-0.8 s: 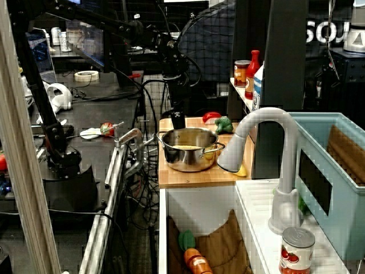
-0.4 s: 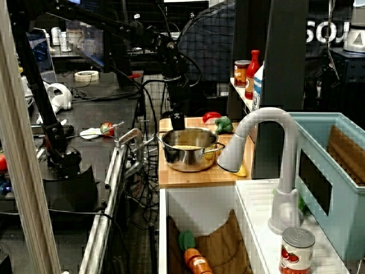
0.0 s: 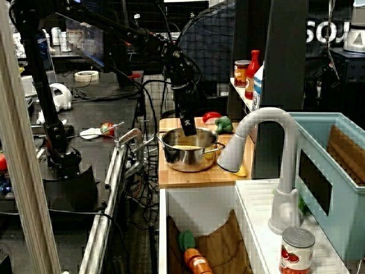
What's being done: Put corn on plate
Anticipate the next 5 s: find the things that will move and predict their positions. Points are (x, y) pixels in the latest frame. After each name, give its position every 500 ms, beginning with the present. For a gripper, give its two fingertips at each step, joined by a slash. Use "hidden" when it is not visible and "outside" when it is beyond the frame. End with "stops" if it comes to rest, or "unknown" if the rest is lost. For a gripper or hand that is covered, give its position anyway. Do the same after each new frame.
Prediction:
yellow toy corn cob: (188, 151) (188, 151) (188, 151) (188, 151) (188, 151) (189, 146) (189, 131) (189, 116) (187, 110) (184, 110) (181, 121)
black robot gripper: (190, 135)/(191, 122) (193, 147)/(194, 132) (187, 149)/(189, 134) (185, 150)/(186, 135) (189, 156)/(190, 142) (191, 152)/(192, 143) (193, 136)/(194, 128) (195, 120)/(195, 113) (192, 114)/(193, 107) (190, 112)/(191, 105) (188, 114)/(190, 106)

